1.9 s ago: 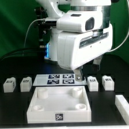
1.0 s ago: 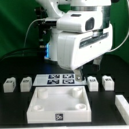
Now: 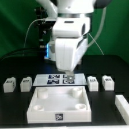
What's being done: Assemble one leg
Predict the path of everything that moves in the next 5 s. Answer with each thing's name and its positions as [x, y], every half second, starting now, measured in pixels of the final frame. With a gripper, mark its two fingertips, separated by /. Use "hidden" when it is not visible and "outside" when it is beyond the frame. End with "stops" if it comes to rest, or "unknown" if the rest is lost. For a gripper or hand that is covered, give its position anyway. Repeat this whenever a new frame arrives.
white square tabletop: [59, 104] [59, 104] [59, 104] [61, 106] [61, 106] [74, 109] [91, 112] [93, 113] stops
robot gripper: [71, 82]/[78, 72] [64, 93]/[66, 82] [61, 98]/[61, 88] [61, 95]/[61, 91] [60, 94]/[60, 92] [73, 96]/[72, 94] [88, 99]/[87, 97] [90, 101]/[89, 98] [89, 103]/[88, 96] [88, 106]/[86, 94] [87, 103]/[89, 90]

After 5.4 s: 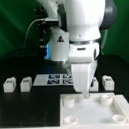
white table leg with tags: [108, 83] [108, 83] [108, 83] [108, 83] [108, 83] [108, 83] [109, 83] [109, 83] [110, 83] [111, 78] [111, 72]
robot gripper: [86, 99]/[91, 87] [96, 87]/[115, 78] [100, 84]/[125, 79] [101, 84]/[126, 80] [101, 84]/[125, 81] [102, 85]/[124, 82] [103, 86]/[122, 84] [105, 87]/[120, 85] [106, 87]/[117, 85] [106, 81]/[118, 79] [105, 72]/[119, 69]

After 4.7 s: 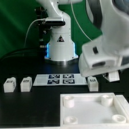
white square tabletop: [93, 113] [93, 113] [93, 113] [93, 113] [93, 113] [92, 113] [91, 112] [92, 112] stops
white table leg with tags: [111, 75] [111, 70] [115, 67] [117, 72] [125, 85] [122, 99] [118, 104] stops
robot gripper: [106, 78]/[119, 75] [105, 69]/[119, 65] [106, 57]/[124, 54] [108, 63]/[124, 60] [115, 76]/[128, 72] [113, 89]/[128, 86] [109, 95]/[127, 92] [109, 95]/[127, 92] [104, 97]/[128, 92] [103, 98]/[128, 92] [105, 97]/[128, 91]

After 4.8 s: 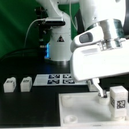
white table leg with tags: [119, 104] [119, 104] [119, 104] [118, 104] [119, 104] [120, 104] [122, 104] [119, 105] stops
robot gripper: [105, 97]/[128, 91] [105, 98]/[128, 91] [106, 99]/[128, 92] [109, 100]/[128, 95] [111, 99]/[127, 97] [114, 97]/[126, 101] [116, 95]/[126, 104] [111, 96]/[128, 105] [108, 100]/[128, 99] [112, 100]/[128, 100] [111, 99]/[128, 102]

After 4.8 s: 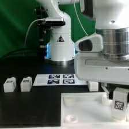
white table leg with tags: [120, 105] [120, 106] [120, 107] [121, 107] [121, 107] [120, 107] [120, 107] [122, 107] [121, 107] stops
robot gripper: [111, 99]/[128, 102] [110, 99]/[128, 103] [109, 99]/[128, 103] [107, 100]/[128, 102] [108, 102]/[128, 100] [113, 101]/[127, 102] [114, 97]/[123, 107] [113, 97]/[127, 108] [105, 99]/[128, 105] [105, 101]/[128, 103] [110, 100]/[125, 106]

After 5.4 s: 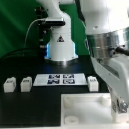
white square tabletop: [94, 113] [94, 106] [92, 111] [92, 111] [93, 111] [93, 113] [94, 111] [93, 111] [91, 111] [92, 111] [94, 109]
white table leg with tags: [120, 108] [122, 104] [118, 106] [118, 106] [120, 106] [120, 107] [120, 107] [120, 107] [119, 107] [120, 107] [123, 107]
robot gripper: [114, 98]/[123, 108] [120, 96]/[123, 105] [113, 97]/[127, 112] [102, 101]/[128, 109] [110, 99]/[128, 101] [111, 99]/[128, 100] [113, 96]/[128, 103] [115, 94]/[128, 102] [114, 94]/[128, 103] [116, 94]/[128, 104] [121, 94]/[128, 105]

